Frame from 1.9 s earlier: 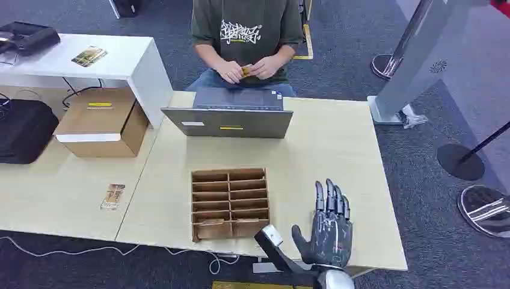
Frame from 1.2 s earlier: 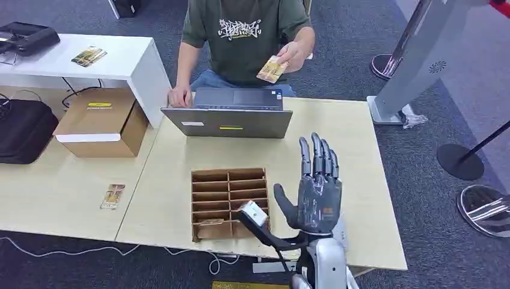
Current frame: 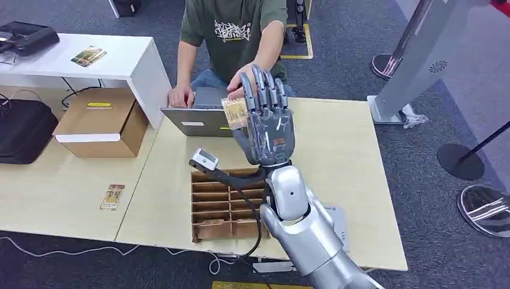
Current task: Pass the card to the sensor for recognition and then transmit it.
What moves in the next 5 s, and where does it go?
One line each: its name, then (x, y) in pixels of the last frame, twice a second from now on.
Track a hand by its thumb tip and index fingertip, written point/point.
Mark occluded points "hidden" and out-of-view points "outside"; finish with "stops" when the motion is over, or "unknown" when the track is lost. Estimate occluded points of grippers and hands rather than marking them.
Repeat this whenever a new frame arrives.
yellow printed card: (237, 113) (242, 112) (249, 108) (253, 111) (310, 110) (353, 138) (356, 181) (354, 194) (353, 200) (352, 206) (355, 196)
robot hand: (237, 132)/(243, 75) (241, 122)/(245, 75) (248, 114)/(246, 104) (248, 116)/(247, 108) (310, 109)/(315, 102) (354, 135)/(360, 128) (358, 177)/(364, 169) (356, 189)/(361, 182) (354, 193)/(359, 187) (352, 197)/(357, 192) (355, 189)/(359, 184)
human hand on the right: (229, 89)/(229, 97) (231, 86)/(229, 101) (242, 89)/(238, 106) (253, 38)/(253, 39) (283, 90)/(285, 96) (287, 101)/(290, 108) stops

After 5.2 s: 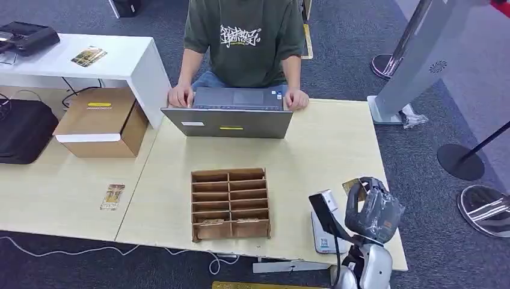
yellow printed card: (356, 190) (338, 212) (332, 220) (331, 222) (329, 223) (332, 216) (333, 180) (314, 133) (292, 86) hidden (277, 67)
robot hand: (356, 185)/(361, 180) (338, 204)/(343, 199) (335, 212)/(339, 207) (335, 213)/(339, 208) (331, 216)/(335, 210) (331, 208)/(335, 204) (338, 177)/(343, 169) (316, 133)/(320, 125) (288, 88)/(290, 80) (264, 75)/(259, 61) (265, 75)/(261, 61)
human hand on the right: (288, 101)/(291, 109) (288, 101)/(291, 109) (288, 101)/(291, 109) (288, 101)/(291, 109) (288, 101)/(291, 109) (288, 101)/(291, 109) (287, 86)/(287, 94) (280, 73)/(278, 82) (274, 75)/(278, 83) (265, 66)/(262, 79) (276, 61)/(273, 72)

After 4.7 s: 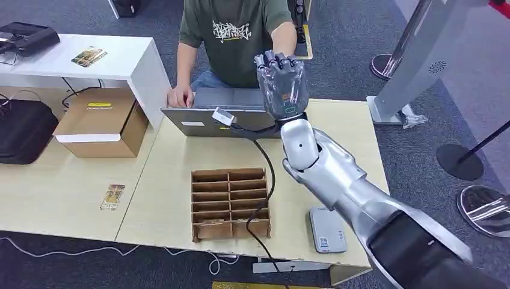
yellow printed card: hidden (277, 67) (276, 65) (229, 59) (183, 52) (137, 45) stops
robot hand: (263, 73)/(258, 59) (266, 76)/(262, 63) (265, 76)/(261, 59) (265, 89)/(262, 62) (265, 102)/(264, 65) (265, 115)/(265, 68) (277, 151)/(288, 108) (295, 183)/(312, 142) (307, 212)/(329, 172) (310, 233)/(332, 192) (290, 243)/(306, 200)
human hand on the right: (272, 61)/(269, 73) (278, 61)/(275, 71) (280, 59)/(278, 69) (245, 52)/(241, 56) (211, 44)/(203, 44) (177, 37)/(166, 31) (296, 106)/(300, 113) (296, 111)/(300, 117) stops

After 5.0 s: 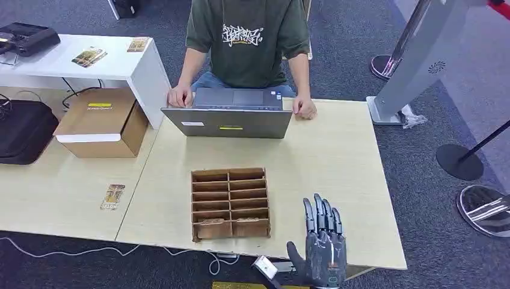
robot hand: (290, 243)/(306, 200) (279, 235)/(292, 192) (268, 243)/(271, 198) (271, 244)/(272, 198) (266, 246)/(266, 199) (256, 246)/(255, 201) (254, 243)/(251, 199) (258, 240)/(256, 196) stops

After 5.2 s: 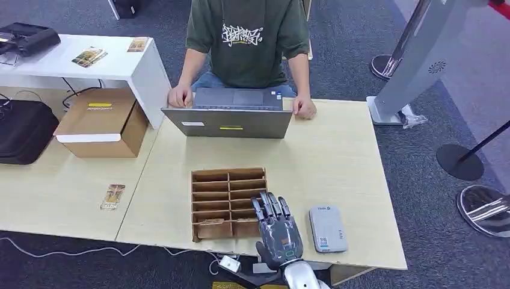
yellow printed card: (248, 222) (248, 222) (248, 222) (249, 222) (249, 223) (252, 218) (267, 205) (287, 200) (318, 194) (349, 188) (377, 182)
robot hand: (258, 243)/(254, 200) (258, 243)/(253, 200) (258, 238)/(254, 205) (257, 232)/(255, 210) (257, 226)/(256, 215) (261, 218)/(260, 208) (275, 208)/(276, 197) (286, 204)/(288, 194) (323, 201)/(325, 192) (360, 199)/(362, 190) (387, 196)/(390, 188)
human hand on the right: (295, 111)/(299, 117) (295, 111)/(299, 117) (295, 111)/(299, 117) (295, 111)/(299, 117) (295, 111)/(299, 117) (295, 111)/(299, 117) (295, 111)/(299, 117) (295, 111)/(299, 117) (294, 100)/(298, 107) (294, 90)/(297, 96) (290, 79)/(292, 87)

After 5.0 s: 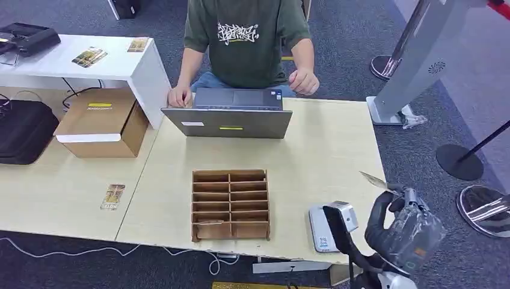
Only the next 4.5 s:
yellow printed card: (377, 182) (355, 143) (324, 112) (298, 87) (277, 66) (279, 71) (280, 73) (227, 46) (187, 44) (147, 43)
robot hand: (387, 196)/(390, 188) (366, 156)/(369, 148) (337, 124)/(339, 114) (308, 95)/(314, 87) (290, 70)/(292, 60) (288, 74)/(292, 64) (289, 77)/(293, 64) (283, 90)/(300, 38) (284, 89)/(304, 35) (285, 88)/(308, 32)
human hand on the right: (290, 79)/(292, 87) (283, 76)/(284, 84) (287, 74)/(291, 84) (284, 64)/(293, 79) (277, 61)/(276, 71) (280, 66)/(277, 74) (284, 68)/(280, 76) (232, 26)/(231, 42) (196, 31)/(194, 41) (160, 36)/(156, 39)

